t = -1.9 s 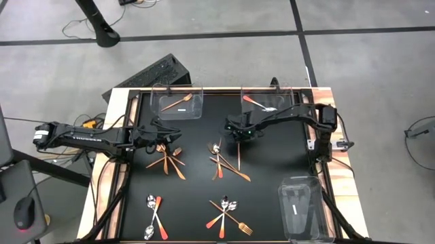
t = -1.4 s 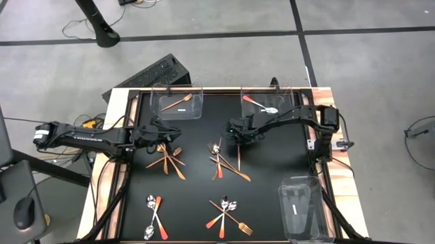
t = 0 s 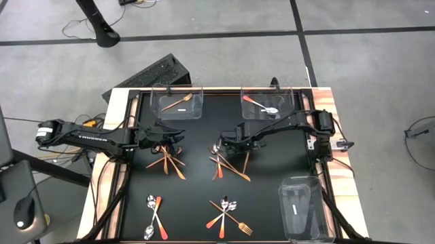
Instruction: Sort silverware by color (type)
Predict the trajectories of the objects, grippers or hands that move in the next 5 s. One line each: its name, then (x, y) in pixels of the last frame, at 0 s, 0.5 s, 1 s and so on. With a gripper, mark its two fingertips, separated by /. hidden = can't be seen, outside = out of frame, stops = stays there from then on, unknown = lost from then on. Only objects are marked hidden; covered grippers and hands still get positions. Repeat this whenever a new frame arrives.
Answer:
gold knife: (247, 153) (245, 154) (245, 151) (256, 151) (295, 176) (307, 203) (299, 210) (298, 213) stops
robot's left gripper: (182, 133)/(184, 137) (182, 134)/(184, 138) (182, 134)/(184, 138) (182, 134)/(184, 138) (182, 133)/(185, 137) (182, 130)/(185, 133) (184, 126)/(186, 129) (182, 120)/(184, 123) (170, 131)/(174, 133) (166, 142)/(169, 144) (163, 140)/(166, 142)
robot's right gripper: (240, 152)/(249, 150) (240, 160)/(247, 159) (242, 160)/(243, 160) (258, 153)/(259, 153) (306, 182)/(307, 182) (309, 210)/(310, 209) (299, 213)/(307, 207) (272, 179)/(278, 170) (238, 160)/(241, 153) (195, 148)/(198, 144) (179, 148)/(184, 145)

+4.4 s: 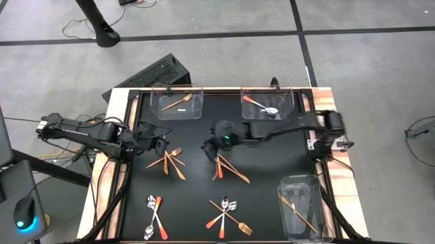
gold fork: (164, 158) (164, 158) (164, 158) (164, 159) (163, 158) (170, 149) (181, 134) (181, 100) (182, 106) (184, 110) (184, 110)
gold knife: (165, 154) (165, 154) (165, 154) (165, 154) (165, 153) (166, 150) (168, 145) stops
gold knife: (173, 162) (173, 162) (173, 162) (173, 162) (173, 162) (175, 164) (180, 167) stops
robot's left gripper: (166, 141)/(169, 143) (164, 142)/(167, 144) (154, 128)/(157, 130) (151, 124)/(154, 126) (151, 124)/(154, 126) (151, 124)/(154, 126) (149, 117)/(152, 119) (148, 115)/(152, 118) (145, 110)/(149, 112) (153, 122)/(158, 124) (168, 126)/(172, 127)
robot's right gripper: (200, 149)/(203, 144) (182, 149)/(186, 145) (177, 149)/(182, 147) (177, 151)/(181, 149) (177, 151)/(178, 149) (183, 143)/(183, 143) (197, 124)/(197, 124) (195, 92)/(195, 92) (192, 96)/(193, 95) (195, 100)/(199, 96) (217, 114)/(220, 109)

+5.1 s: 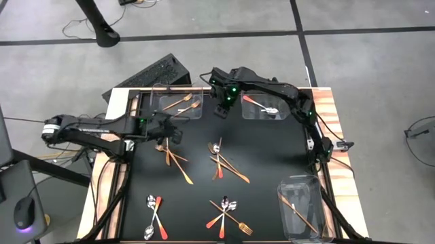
gold knife: (230, 170) (230, 170) (230, 170) (231, 170) (234, 171) (237, 172) (240, 174) (241, 175) (239, 176) (233, 182) (232, 184)
gold fork: (223, 158) (223, 158) (223, 158) (224, 158) (227, 158) (228, 159) (229, 160) stops
robot's left gripper: (173, 125)/(177, 127) (184, 122)/(187, 124) (171, 114)/(175, 118) (172, 121)/(175, 125) (169, 122)/(171, 126) (168, 121)/(171, 125) stops
robot's right gripper: (219, 115)/(222, 110) (218, 129)/(221, 124) (212, 146)/(215, 143) (216, 155)/(219, 154) (214, 158)/(218, 156) (215, 160)/(221, 158) (222, 167)/(228, 163) (221, 165)/(226, 163) (222, 164)/(226, 161) (220, 162)/(226, 160) (221, 177)/(225, 174)

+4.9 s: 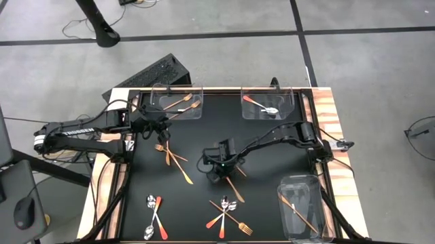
red-handled silver spoon: (222, 161) (222, 161) (225, 161) (226, 161) (224, 157) (256, 112) (263, 100) stops
robot's left gripper: (168, 119)/(171, 123) (168, 119)/(171, 123) (167, 119)/(170, 123) (167, 119)/(170, 123) (166, 119)/(169, 124) (166, 118)/(169, 122) (164, 115)/(168, 118) (161, 112)/(166, 114) (163, 115)/(167, 118) (167, 124)/(171, 127) (169, 127)/(172, 131)
robot's right gripper: (221, 179)/(226, 176) (222, 168)/(227, 165) (222, 165)/(227, 163) (225, 166)/(227, 165) (225, 159)/(225, 158) (259, 114)/(259, 113) (269, 95)/(269, 94) (266, 96)/(268, 92) (243, 106)/(247, 101) (210, 119)/(214, 114) (203, 141)/(205, 139)

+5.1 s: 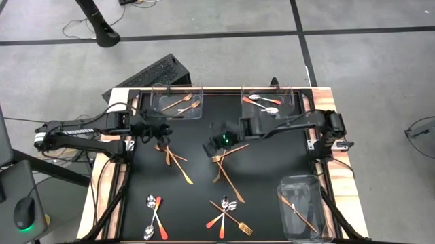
gold knife: (231, 183) (231, 183) (231, 183) (231, 183) (233, 181) (246, 179) (294, 195) (307, 207) (299, 209) stops
robot's left gripper: (170, 128)/(172, 132) (172, 134)/(174, 138) (172, 136)/(174, 140) (173, 144)/(176, 147) (174, 145)/(178, 148) (176, 140)/(179, 144) (180, 137)/(184, 141) (181, 140)/(184, 143) (180, 148)/(183, 151) (180, 147)/(183, 150) (180, 152)/(183, 155)
robot's right gripper: (206, 145)/(209, 143) (219, 171)/(221, 169) (214, 166)/(219, 164) (224, 181)/(229, 177) (229, 182)/(231, 180) (243, 174)/(244, 173) (291, 190)/(292, 190) (305, 204)/(306, 204) (300, 203)/(305, 199) (254, 199)/(258, 193) (228, 192)/(232, 187)

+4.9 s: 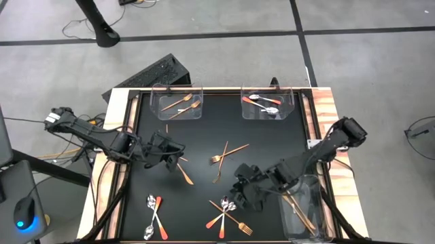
red-handled silver spoon: (224, 217) (224, 217) (224, 217) (224, 217) (224, 217) (223, 218) (223, 220) (230, 192) (239, 157) (248, 122) (266, 83)
gold fork: (232, 218) (232, 218) (232, 218) (232, 218) (232, 218) (232, 219) (232, 219) (232, 216) (232, 212) (232, 208) (232, 207)
red-handled silver spoon: (222, 215) (222, 215) (222, 215) (222, 215) (222, 215) (222, 215) (222, 215) (222, 211) (223, 207) (223, 202) (223, 201)
robot's left gripper: (180, 151)/(183, 154) (179, 156)/(182, 160) (179, 156)/(181, 159) (178, 154)/(181, 158) (178, 153)/(181, 157) (178, 151)/(181, 155) (177, 151)/(179, 155) (172, 149)/(175, 153) (171, 141)/(173, 145) (171, 134)/(174, 139) (170, 128)/(174, 132)
robot's right gripper: (229, 192)/(233, 186) (221, 201)/(226, 196) (227, 197)/(232, 192) (224, 200)/(228, 194) (225, 203)/(228, 197) (222, 205)/(225, 199) (221, 203)/(222, 203) (221, 189)/(221, 189) (219, 151)/(220, 150) (243, 113)/(243, 112) (269, 73)/(270, 73)

